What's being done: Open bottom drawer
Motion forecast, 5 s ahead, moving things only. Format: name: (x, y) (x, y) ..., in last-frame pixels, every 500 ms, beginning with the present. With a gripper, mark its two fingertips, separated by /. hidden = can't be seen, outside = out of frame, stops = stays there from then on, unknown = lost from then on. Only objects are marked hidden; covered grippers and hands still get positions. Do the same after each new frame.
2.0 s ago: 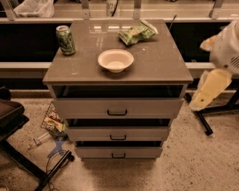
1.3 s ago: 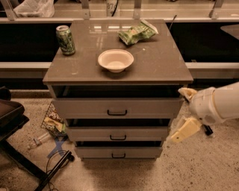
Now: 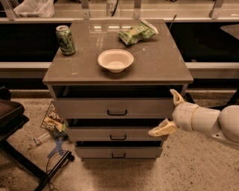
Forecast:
white robot gripper with yellow fingers: (171, 90)/(149, 133) (168, 104)/(147, 144) (163, 120)/(147, 158) (159, 132)/(147, 170) (155, 137)/(145, 173) (149, 140)/(141, 176) (143, 142)/(135, 174) (138, 142)/(131, 174) (133, 146)/(128, 170) (129, 151)/(127, 164) (125, 157)/(125, 159)

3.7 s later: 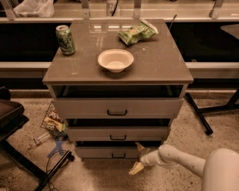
white robot gripper with yellow fingers: (136, 143)/(130, 173) (132, 148)/(128, 168) (128, 153)/(126, 163) (126, 155)/(125, 161) (128, 148)/(125, 169) (132, 143)/(127, 175) (134, 141)/(129, 174) (134, 141)/(127, 172) (133, 141)/(126, 171) (131, 141)/(125, 171) (129, 141)/(123, 172)

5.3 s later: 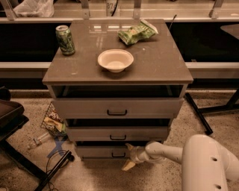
grey drawer with black handle: (118, 151) (118, 151) (118, 151) (118, 151) (118, 151) (118, 151) (118, 152) (118, 155) (118, 157) (118, 159) (117, 160)
white robot gripper with yellow fingers: (126, 144)/(122, 170) (124, 144)/(121, 164) (125, 143)/(121, 168) (126, 142)/(121, 173) (126, 141)/(121, 173) (123, 144)/(120, 167) (122, 148)/(120, 161) (120, 154)/(120, 160) (121, 159)/(120, 166) (122, 162)/(121, 169) (123, 166)/(122, 173)

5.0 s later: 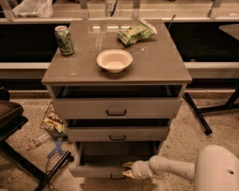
white robot gripper with yellow fingers: (123, 166)/(122, 173) (124, 166)/(123, 174) (124, 168)/(123, 175) (125, 170)/(124, 177) (126, 172)/(126, 177) (128, 174)/(128, 178) (130, 176)/(130, 178) (129, 172)/(129, 175) (127, 167)/(127, 170) (125, 162)/(125, 164) (124, 160)/(124, 163)

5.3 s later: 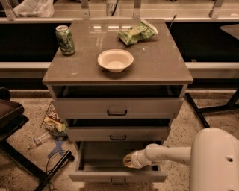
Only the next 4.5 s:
grey drawer with black handle: (118, 163) (118, 163) (118, 163) (118, 165) (118, 167) (118, 169) (118, 170) (118, 172) (118, 175) (118, 175)
white robot gripper with yellow fingers: (124, 160)/(124, 163) (123, 161)/(123, 164) (122, 162)/(122, 165) (122, 166)/(122, 169) (122, 170)/(123, 173) (125, 174)/(125, 177) (127, 179)/(128, 182) (129, 181)/(129, 184) (130, 184)/(130, 187) (129, 181)/(131, 190)

